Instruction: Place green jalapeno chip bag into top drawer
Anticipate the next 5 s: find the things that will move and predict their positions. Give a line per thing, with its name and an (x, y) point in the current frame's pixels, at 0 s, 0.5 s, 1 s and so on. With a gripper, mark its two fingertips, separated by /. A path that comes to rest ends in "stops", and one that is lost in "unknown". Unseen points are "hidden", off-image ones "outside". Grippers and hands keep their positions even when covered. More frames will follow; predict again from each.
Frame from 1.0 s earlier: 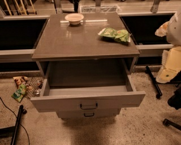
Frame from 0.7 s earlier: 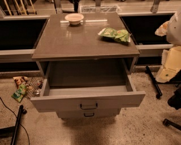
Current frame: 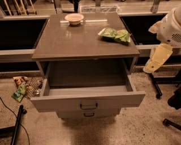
green jalapeno chip bag: (115, 35) (115, 35) (115, 35) (115, 35) (115, 35) (115, 35) (115, 35) (115, 35) (115, 35) (114, 34) (114, 30)
robot gripper with yellow fingers: (146, 71)/(149, 30) (143, 66)/(148, 27) (136, 54)/(145, 20) (127, 49)/(139, 19) (123, 46)/(135, 19) (120, 45)/(133, 21) (118, 44)/(131, 23) (117, 44)/(127, 26) (116, 44)/(125, 29) (118, 40)/(121, 32) (120, 33)/(121, 28)

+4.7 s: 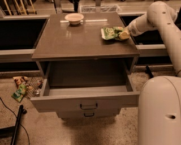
green jalapeno chip bag: (114, 33) (114, 28) (113, 30) (111, 35) (109, 40) (106, 51) (103, 61) (101, 70) (102, 76) (102, 77) (100, 80)
robot gripper with yellow fingers: (119, 37)/(121, 32) (120, 30)/(122, 26) (120, 31)/(121, 26) (119, 36)/(120, 29) (118, 41)/(119, 32) (115, 51)/(117, 42) (112, 62)/(114, 53) (110, 71)/(112, 63) (108, 76)/(111, 70) (108, 78)/(110, 72) (107, 79)/(112, 70)

